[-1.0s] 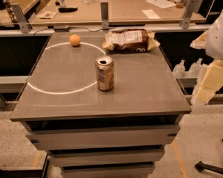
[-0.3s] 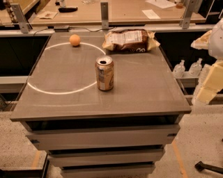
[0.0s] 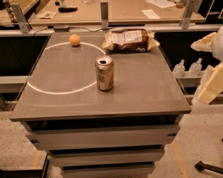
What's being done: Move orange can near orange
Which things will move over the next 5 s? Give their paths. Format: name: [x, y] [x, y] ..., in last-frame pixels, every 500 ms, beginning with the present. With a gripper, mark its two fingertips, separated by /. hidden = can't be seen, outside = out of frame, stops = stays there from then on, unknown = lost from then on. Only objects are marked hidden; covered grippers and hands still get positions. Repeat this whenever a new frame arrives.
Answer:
robot gripper: [192, 46]/[195, 103] [191, 57]/[192, 109] [182, 67]/[185, 110] [173, 71]/[178, 106] [170, 68]/[175, 105] [166, 67]/[168, 106] [158, 70]/[150, 107] [150, 72]/[132, 108] [140, 72]/[118, 103] [128, 68]/[106, 98] [117, 66]/[94, 96]

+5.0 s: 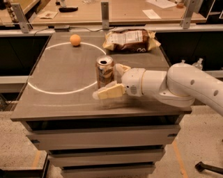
orange soda can: [105, 73] [105, 73] [106, 72] [100, 65] [87, 59] [79, 56] [78, 50] [79, 49] [82, 46] [85, 40] [85, 34]
robot gripper: [117, 66]/[94, 96] [107, 65]/[90, 87] [101, 66]/[91, 80] [95, 60]/[86, 73] [83, 54]/[76, 67] [74, 51]/[68, 62] [74, 45]/[67, 55] [75, 44]/[68, 53] [78, 41]/[71, 50] [81, 36]/[74, 45] [81, 31]/[74, 40]

